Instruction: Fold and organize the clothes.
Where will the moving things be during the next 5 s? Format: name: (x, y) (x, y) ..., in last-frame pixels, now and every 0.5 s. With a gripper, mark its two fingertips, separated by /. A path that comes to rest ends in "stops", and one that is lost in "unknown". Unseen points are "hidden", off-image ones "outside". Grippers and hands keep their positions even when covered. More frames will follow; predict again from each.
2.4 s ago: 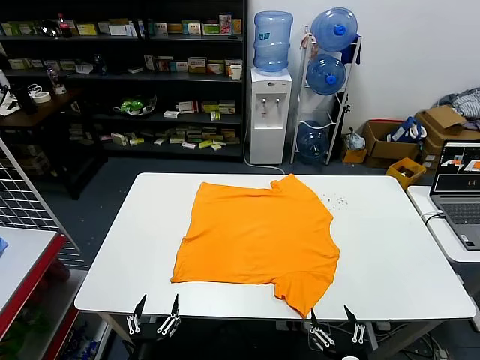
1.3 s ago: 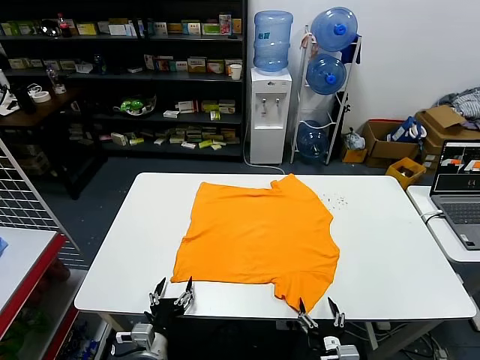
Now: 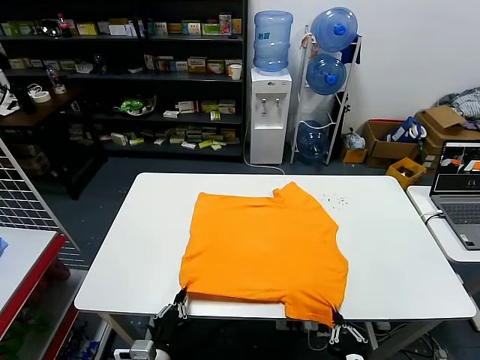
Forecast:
orange T-shirt: (267, 251) (267, 243) (265, 235) (265, 233) (265, 233) (265, 233) (265, 233) (262, 235) (262, 251) (261, 259) (261, 259)
robot's left gripper: (184, 286)/(185, 286) (184, 278)/(185, 278) (189, 251)/(190, 251) (182, 241)/(193, 241) (173, 259)/(199, 258) (172, 263)/(198, 262) (181, 263)/(195, 262) (185, 262)/(187, 262) (178, 272)/(180, 272) (168, 271)/(182, 270) (167, 222)/(192, 220)
robot's right gripper: (340, 307)/(337, 307) (341, 274)/(338, 274) (331, 240)/(329, 240) (333, 236)/(317, 237) (356, 256)/(328, 256) (354, 264)/(329, 264) (344, 266)/(336, 266) (346, 266)/(344, 266) (359, 295)/(356, 294) (367, 271)/(347, 270) (344, 210)/(318, 208)

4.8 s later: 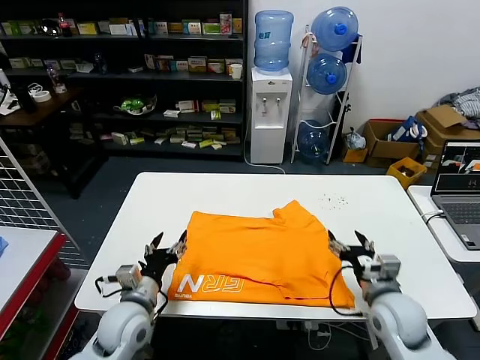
orange T-shirt: (261, 259) (261, 259) (261, 259) (261, 259) (261, 259) (260, 259) (259, 265) (260, 273) stops
robot's left gripper: (163, 239)/(186, 237) (178, 213)/(201, 211) (186, 213)/(208, 212) (188, 217)/(205, 216) (197, 217)/(201, 217) (194, 210)/(195, 210) (191, 217)/(193, 217) (187, 241)/(194, 241) (172, 252)/(195, 252) (171, 264)/(197, 263) (179, 266)/(191, 266)
robot's right gripper: (357, 229)/(329, 227) (327, 203)/(304, 202) (318, 209)/(295, 207) (308, 214)/(293, 213) (303, 213)/(300, 213) (309, 210)/(307, 210) (321, 230)/(319, 230) (338, 258)/(330, 258) (354, 268)/(327, 269) (358, 271)/(328, 271) (360, 271)/(329, 272)

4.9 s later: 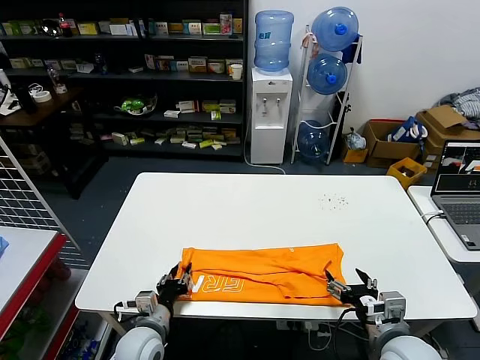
orange T-shirt: (260, 275) (254, 274) (221, 269) (171, 262) (184, 263) (195, 264) stops
robot's left gripper: (178, 266)/(192, 265) (183, 264)/(185, 264) (148, 245)/(151, 245) (90, 233)/(92, 233) (145, 240)/(147, 239) (205, 242)/(207, 242) (216, 244)/(226, 241) (168, 247)/(192, 240) (142, 258)/(167, 253) (145, 262)/(169, 256) (158, 261)/(168, 258)
robot's right gripper: (359, 272)/(329, 272) (361, 269)/(330, 269) (357, 262)/(327, 261) (355, 259)/(325, 258) (358, 264)/(328, 263) (357, 267)/(327, 265) stops

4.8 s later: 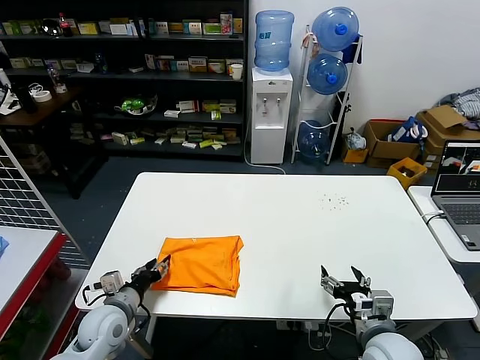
orange T-shirt: (198, 265) (198, 265) (186, 258) (148, 248) (158, 245) (209, 250) (252, 253) (266, 256) (272, 257) stops
robot's left gripper: (153, 261)/(170, 257) (163, 260)/(166, 259) (160, 242)/(161, 242) (124, 221)/(126, 221) (110, 219)/(112, 219) (223, 234)/(224, 234) (286, 238)/(288, 238) (295, 234)/(304, 232) (235, 241)/(259, 239) (166, 261)/(194, 261) (140, 273)/(171, 275)
robot's right gripper: (355, 269)/(325, 267) (355, 270)/(325, 268) (356, 269)/(326, 267) (355, 265)/(326, 264) (358, 266)/(328, 263) (371, 274)/(340, 270) (377, 275)/(346, 270) (386, 266)/(353, 263) (378, 256)/(346, 259) (387, 260)/(355, 263) (395, 267)/(361, 269)

